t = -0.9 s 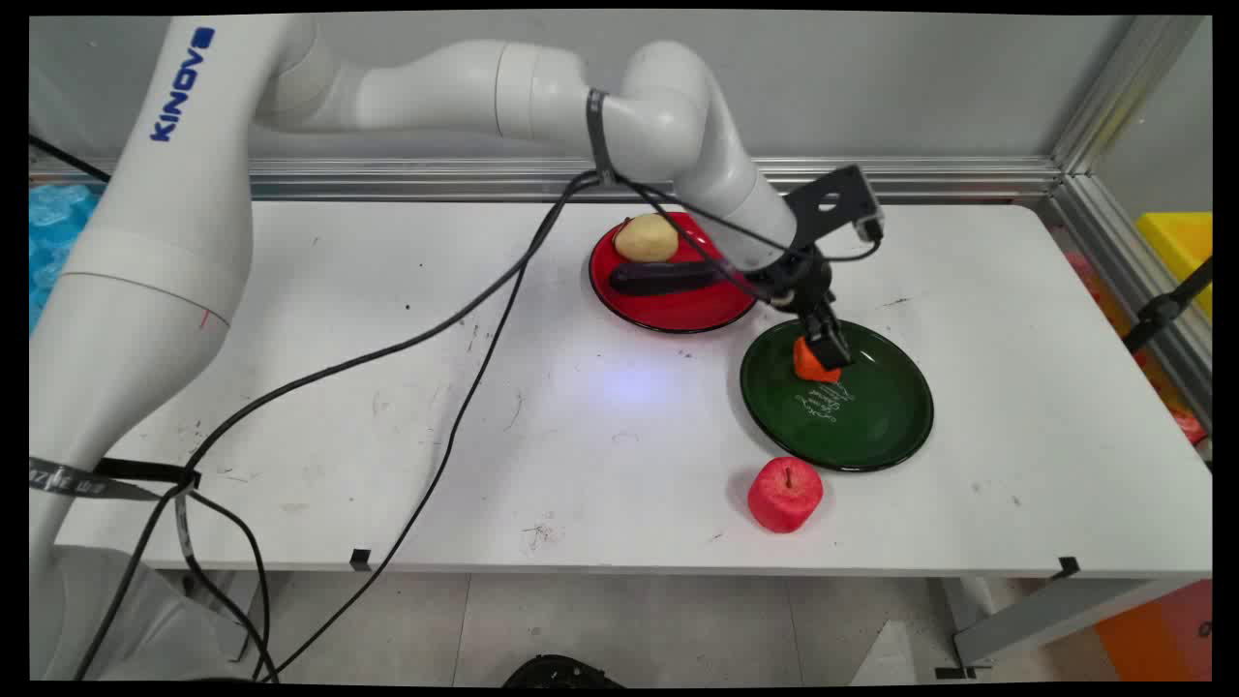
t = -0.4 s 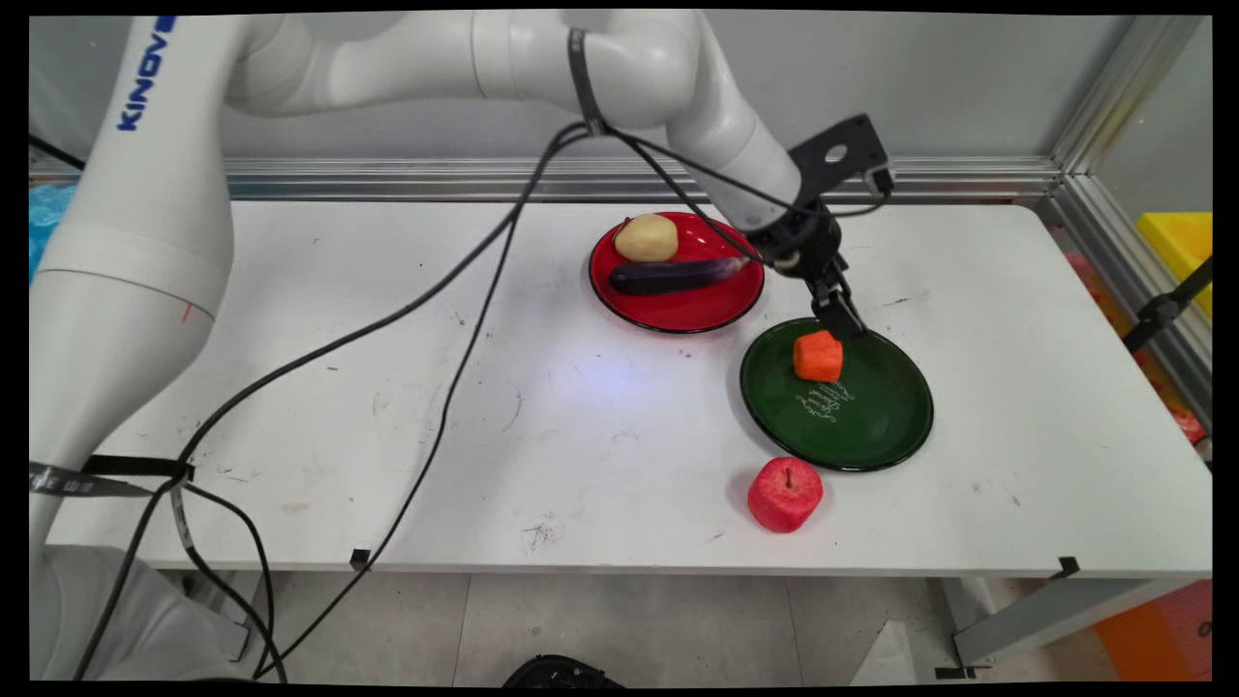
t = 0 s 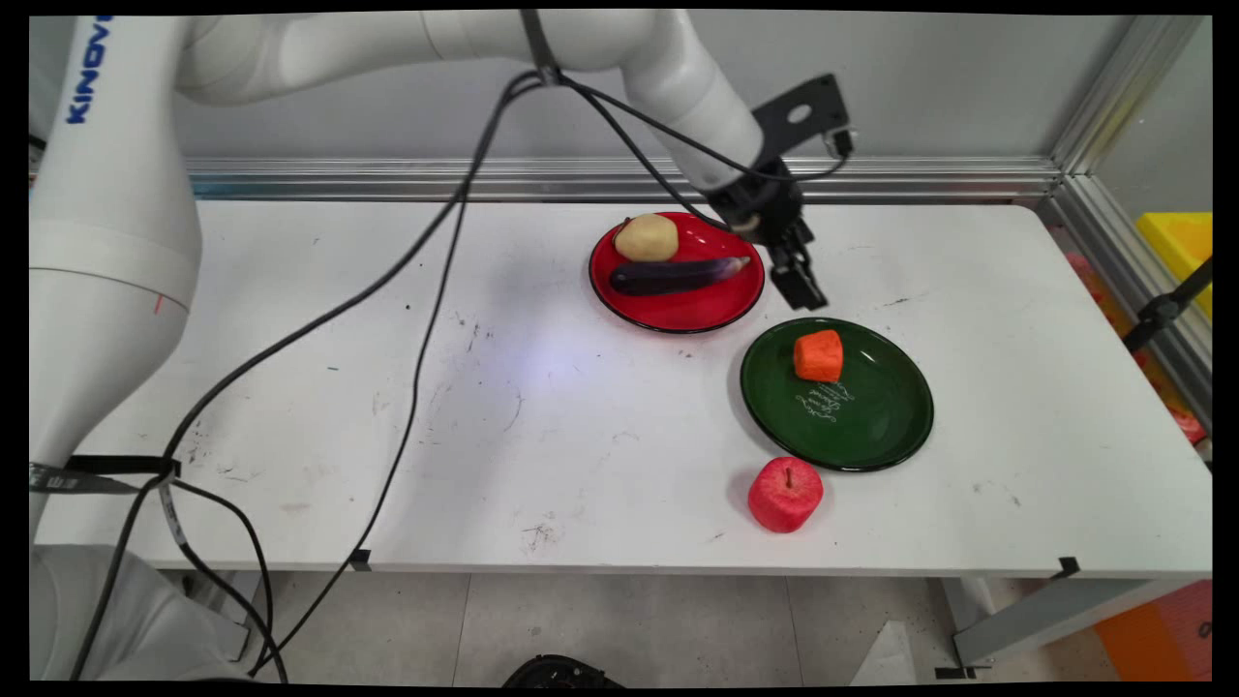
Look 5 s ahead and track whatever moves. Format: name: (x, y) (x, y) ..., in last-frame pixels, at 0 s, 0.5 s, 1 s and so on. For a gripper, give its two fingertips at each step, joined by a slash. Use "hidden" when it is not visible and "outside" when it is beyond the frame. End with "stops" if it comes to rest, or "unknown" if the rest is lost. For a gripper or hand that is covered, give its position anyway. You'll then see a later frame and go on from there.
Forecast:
purple eggplant: (676, 277) (676, 277) (676, 277) (676, 277) (676, 277) (677, 275) (678, 270) (681, 248) (697, 237) (748, 245) (803, 287)
black robot gripper: (807, 308)/(796, 279) (745, 277)/(738, 250) (706, 267)/(700, 240) (690, 278)/(685, 251) (683, 290)/(679, 262) (680, 289)/(678, 266) (679, 281)/(678, 264) (683, 259)/(681, 242) (700, 249)/(697, 231) (753, 258)/(749, 239) (810, 301)/(805, 281)

